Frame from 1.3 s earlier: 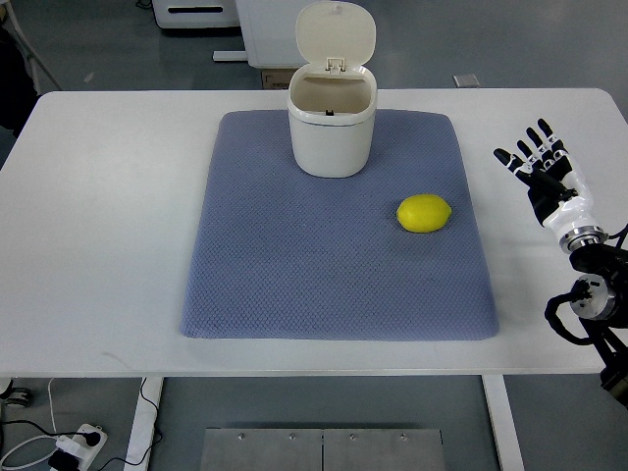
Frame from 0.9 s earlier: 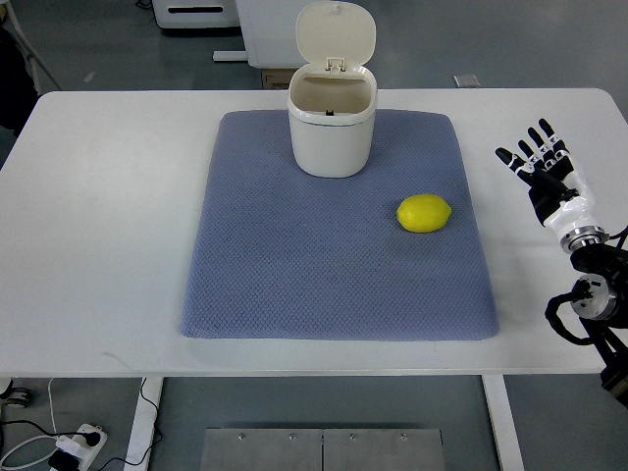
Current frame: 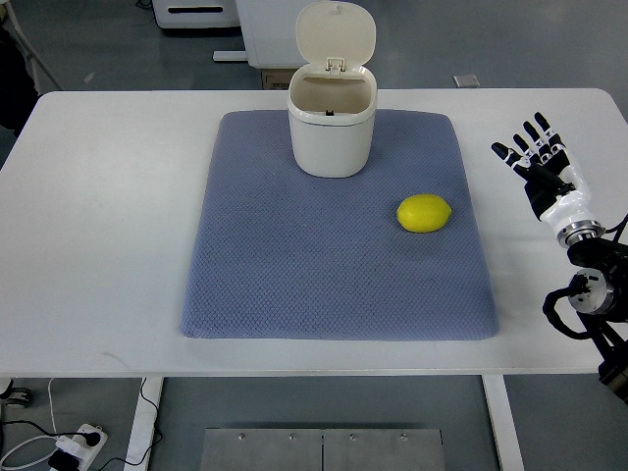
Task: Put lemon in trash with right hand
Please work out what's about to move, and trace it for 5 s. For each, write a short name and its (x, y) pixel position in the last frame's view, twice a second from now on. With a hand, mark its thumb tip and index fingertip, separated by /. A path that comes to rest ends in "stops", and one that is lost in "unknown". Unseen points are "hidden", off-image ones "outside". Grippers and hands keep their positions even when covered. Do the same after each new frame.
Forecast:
yellow lemon: (424, 213) (424, 213) (424, 213) (424, 213) (424, 213) (424, 213) (424, 213) (424, 211) (425, 208) (422, 188) (429, 123)
black and white robot hand: (494, 145)/(515, 136) (481, 146)/(502, 137) (468, 147)/(489, 137) (449, 162)/(469, 145) (421, 200)/(439, 165) (412, 224)/(428, 182) (412, 229)/(428, 187) (412, 227)/(423, 186) (414, 224)/(415, 186) (412, 202)/(407, 167) (419, 138)/(414, 100)

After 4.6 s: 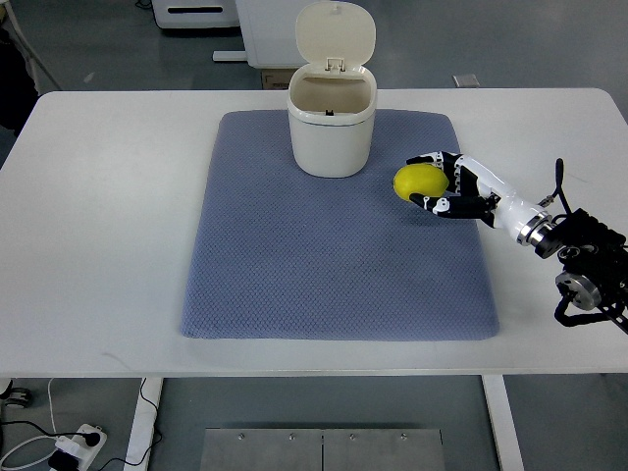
yellow lemon: (421, 183) (430, 111) (421, 61) (389, 64) (365, 69) (351, 72) (349, 72) hidden hidden hidden hidden
black and white robot hand: (411, 196)/(406, 162) (420, 127)/(416, 88) (411, 80)/(403, 39) (377, 82)/(369, 43) (352, 88)/(346, 50) (337, 90)/(333, 54) (340, 96)/(338, 51) (351, 110)/(351, 47) (361, 123)/(365, 43) (409, 122)/(427, 49) (447, 130)/(472, 73)

